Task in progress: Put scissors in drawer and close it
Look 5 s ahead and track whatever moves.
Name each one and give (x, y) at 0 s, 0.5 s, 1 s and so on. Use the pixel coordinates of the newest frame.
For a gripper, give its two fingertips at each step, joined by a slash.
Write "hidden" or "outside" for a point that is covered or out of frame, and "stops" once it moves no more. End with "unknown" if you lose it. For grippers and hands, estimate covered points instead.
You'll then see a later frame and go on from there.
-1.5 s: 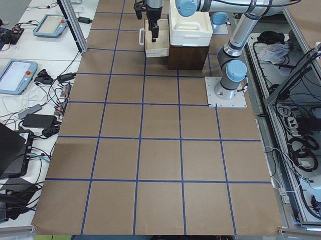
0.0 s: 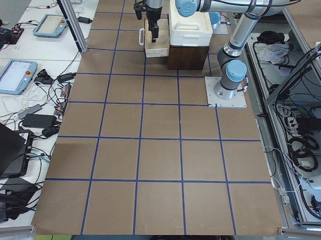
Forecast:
robot's right gripper: outside outside outside (138, 0)/outside (136, 3)/(144, 3) (136, 4)/(143, 3) (137, 5)/(143, 4) stops

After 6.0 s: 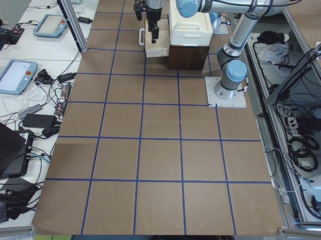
orange-handled scissors: hidden hidden hidden hidden (154, 29) (154, 34) (154, 41) stops
robot's left gripper: (153, 43)/(150, 33) (153, 43)/(150, 33) (153, 44)/(150, 33) (153, 44)/(150, 33) (153, 43)/(150, 33) (153, 43)/(150, 33) (153, 44)/(150, 33) (150, 45)/(147, 34) (138, 41)/(138, 30) (129, 41)/(131, 30) (125, 46)/(128, 36)
robot's right gripper: (137, 1)/(140, 1) outside (144, 0)/(148, 1) (151, 16)/(155, 16) (151, 29)/(155, 29) (152, 33)/(156, 33) (148, 30)/(157, 31) (141, 14)/(149, 14) outside outside outside

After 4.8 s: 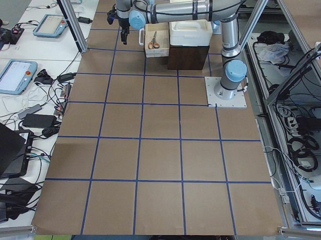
orange-handled scissors: (154, 41) (154, 41) (154, 41) (154, 41) (154, 41) (155, 41) (158, 41) (160, 41) (160, 41) (160, 41) (163, 41)
wooden drawer with white handle: (156, 38) (156, 38) (156, 38) (156, 38) (156, 38) (158, 38) (161, 38) (162, 38) (162, 38) (162, 38) (166, 38)
robot's left gripper: (126, 44)/(128, 34) (127, 48)/(129, 39) (132, 49)/(134, 40) (136, 47)/(138, 38) (139, 47)/(140, 38) (143, 45)/(144, 36) (148, 44)/(147, 35) (147, 42)/(146, 33) (140, 45)/(139, 36) (145, 51)/(144, 42) (148, 49)/(147, 39)

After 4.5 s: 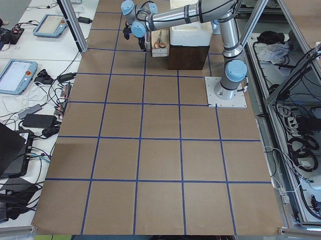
orange-handled scissors: (160, 41) (163, 41) (166, 41) hidden hidden hidden hidden hidden hidden hidden hidden
wooden drawer with white handle: (162, 38) (166, 38) (169, 38) (172, 38) (175, 38) (178, 37) stops
robot's left gripper: (145, 51)/(145, 42) (148, 49)/(147, 39) (152, 47)/(151, 39) (156, 48)/(154, 39) (160, 47)/(158, 39) (164, 46)/(161, 38) (167, 45)/(164, 38) (166, 44)/(162, 37) (148, 40)/(145, 31) (132, 39)/(132, 29) (140, 36)/(140, 26)

